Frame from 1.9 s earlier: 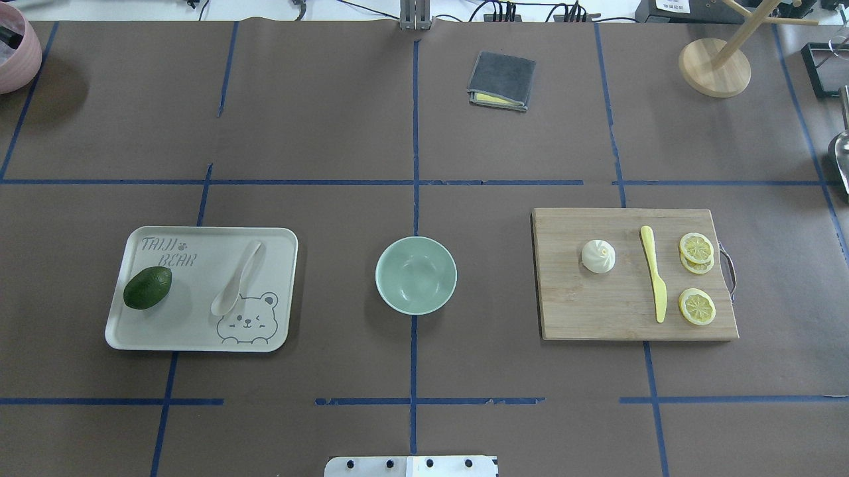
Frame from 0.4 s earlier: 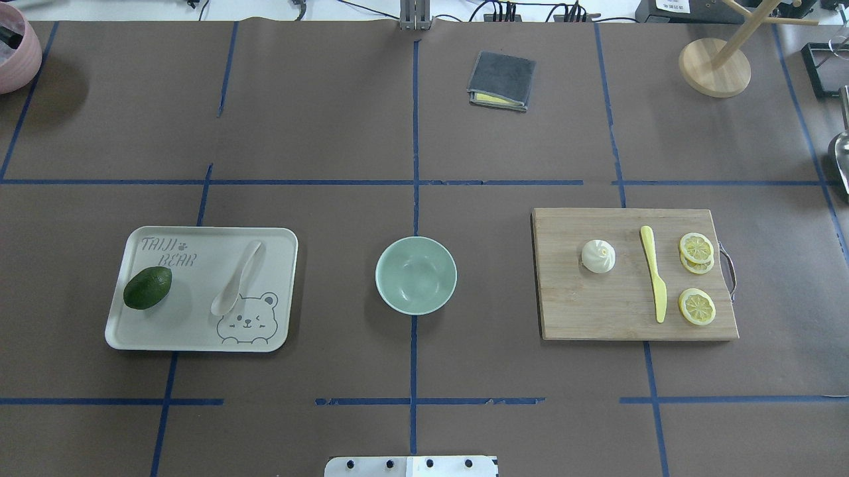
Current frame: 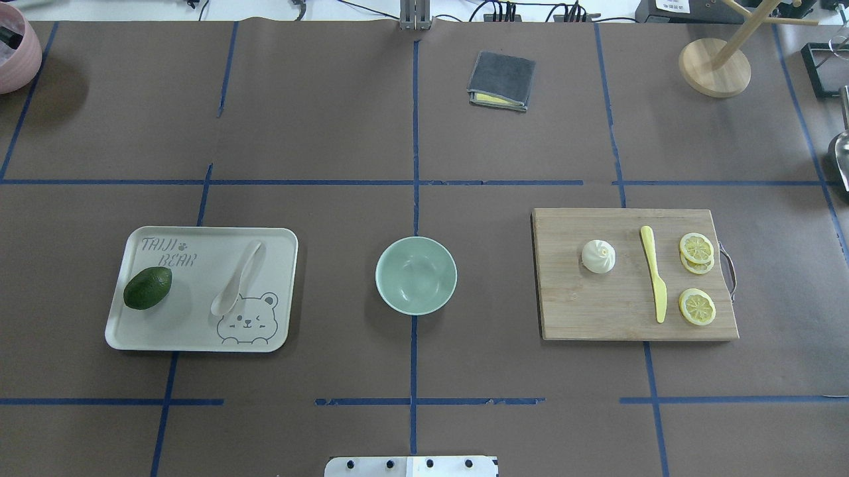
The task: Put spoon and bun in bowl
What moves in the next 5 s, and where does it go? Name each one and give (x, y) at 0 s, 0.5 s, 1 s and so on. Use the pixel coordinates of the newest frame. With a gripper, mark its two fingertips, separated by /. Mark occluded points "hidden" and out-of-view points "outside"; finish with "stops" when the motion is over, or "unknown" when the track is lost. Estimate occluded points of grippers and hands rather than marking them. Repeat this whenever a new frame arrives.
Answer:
white ceramic spoon: (235, 281) (235, 281) (235, 281) (235, 281) (234, 281) (234, 281) (263, 261) (345, 245) (408, 247) (420, 253) (417, 265)
robot's left gripper: outside (122, 188)/(157, 203) (205, 209)/(244, 222) (226, 238)/(261, 251) (233, 254)/(263, 265) (241, 261)/(251, 265) (267, 247)/(274, 250) (353, 213)/(362, 215) (409, 225)/(419, 224) (410, 225)/(421, 224) (357, 200)/(397, 203)
robot's right gripper: outside (840, 198)/outside (838, 198)/outside (838, 200)/outside (838, 202)/outside (838, 202)/outside (837, 202)/outside (836, 202)/outside (836, 203)/outside (833, 203)/outside (788, 198)/(826, 191)

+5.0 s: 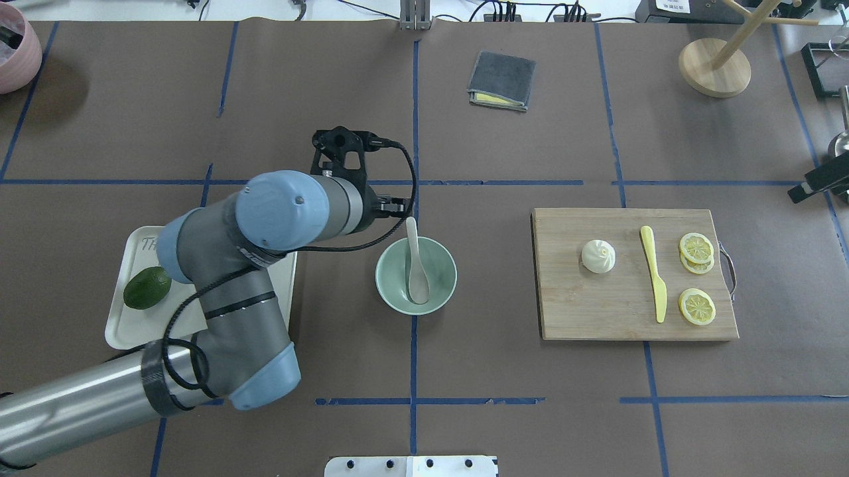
white steamed bun: (598, 256) (598, 256) (598, 256) (592, 255) (566, 253) (540, 251) (478, 262) (424, 277) (416, 277) (418, 276) (415, 290)
robot's left gripper: (361, 202)/(401, 205) (282, 173)/(321, 183) (271, 174)/(311, 185) (270, 174)/(311, 185) (269, 175)/(311, 186) (268, 172)/(310, 183) (244, 179)/(287, 190) (237, 181)/(280, 193) stops
robot's right gripper: (793, 198)/(830, 190) (662, 216)/(707, 213) (582, 244)/(629, 241) (579, 255)/(625, 252) (581, 259)/(618, 257) (568, 251)/(582, 250) (467, 257)/(474, 258) (421, 274)/(427, 276) (411, 270)/(423, 273) (406, 265)/(430, 272) (405, 264)/(431, 272)

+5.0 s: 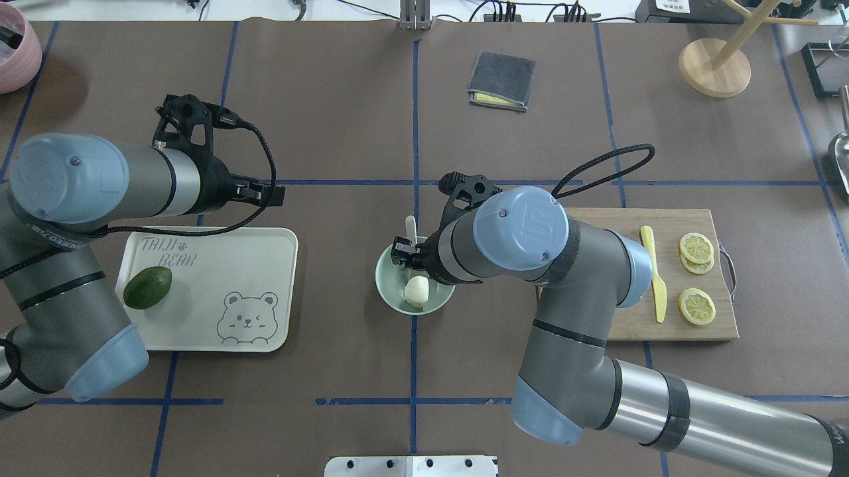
white steamed bun: (417, 290) (398, 286) stops
robot's left gripper: (236, 180)/(280, 192) (228, 178)/(273, 190) (155, 153)/(199, 171) (6, 143)/(54, 158) outside outside outside outside outside outside outside
robot's right gripper: (406, 264)/(431, 272) (403, 260)/(431, 268) (455, 232)/(503, 246) (631, 187)/(680, 191) (791, 192)/(838, 189) outside outside outside outside outside outside

